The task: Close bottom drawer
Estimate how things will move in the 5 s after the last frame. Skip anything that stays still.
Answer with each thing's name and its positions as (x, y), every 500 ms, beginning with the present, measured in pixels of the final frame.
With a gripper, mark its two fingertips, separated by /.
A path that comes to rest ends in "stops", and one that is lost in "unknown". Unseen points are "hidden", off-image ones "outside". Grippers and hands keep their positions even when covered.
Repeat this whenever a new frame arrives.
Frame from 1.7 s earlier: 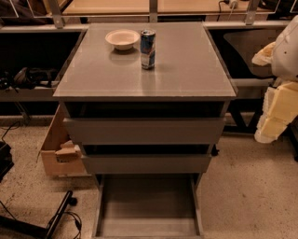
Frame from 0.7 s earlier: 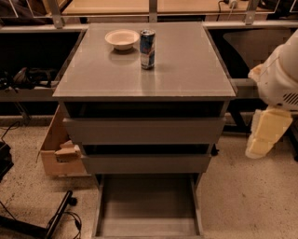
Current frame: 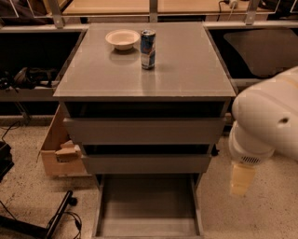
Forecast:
robot gripper: (238, 195)/(234, 187) (232, 211)/(229, 204) (226, 228)/(223, 221) (222, 237)/(220, 232) outside outside outside outside outside outside outside

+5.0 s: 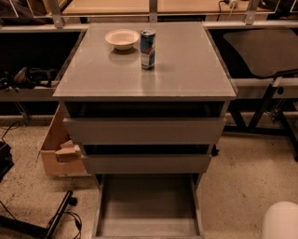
grey bottom drawer: (148, 206) (148, 206) (148, 206) (148, 203) (148, 200) (148, 196) (148, 191) (148, 184) (148, 176) (148, 172) (148, 170)
robot gripper: outside outside outside outside outside (157, 228)/(155, 232) (155, 220)/(153, 225) (155, 215)/(154, 220) (156, 204)/(155, 209) (156, 195)/(154, 199) (155, 192)/(154, 196)

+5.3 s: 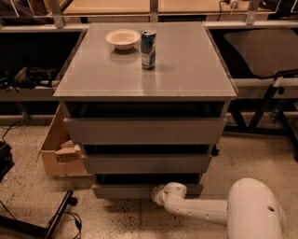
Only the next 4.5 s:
robot gripper: (155, 190)/(153, 194) (154, 189)/(152, 199) (154, 188)/(151, 204) (154, 186)/(152, 213) (155, 185)/(152, 211) (157, 187)/(155, 203) (165, 191)/(164, 198) (177, 195)/(176, 202) (189, 209)/(189, 217) (198, 223)/(197, 230)

